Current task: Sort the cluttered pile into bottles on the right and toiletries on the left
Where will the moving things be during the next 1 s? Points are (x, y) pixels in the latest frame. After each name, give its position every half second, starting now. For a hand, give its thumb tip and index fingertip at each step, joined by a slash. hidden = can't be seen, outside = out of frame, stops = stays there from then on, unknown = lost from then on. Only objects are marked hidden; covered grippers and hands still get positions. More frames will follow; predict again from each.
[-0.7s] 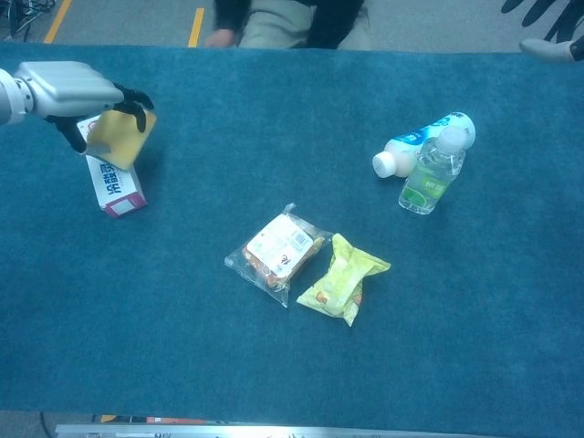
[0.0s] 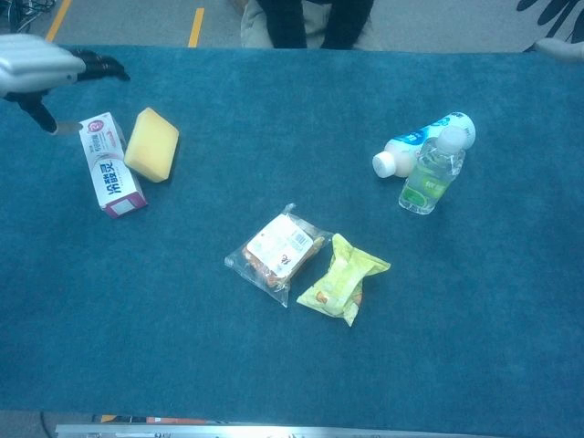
left robot hand: (80, 126)/(129, 78) (43, 83)/(72, 5) outside
right robot hand: (536, 44)/(518, 9) (570, 54)/(556, 14) outside

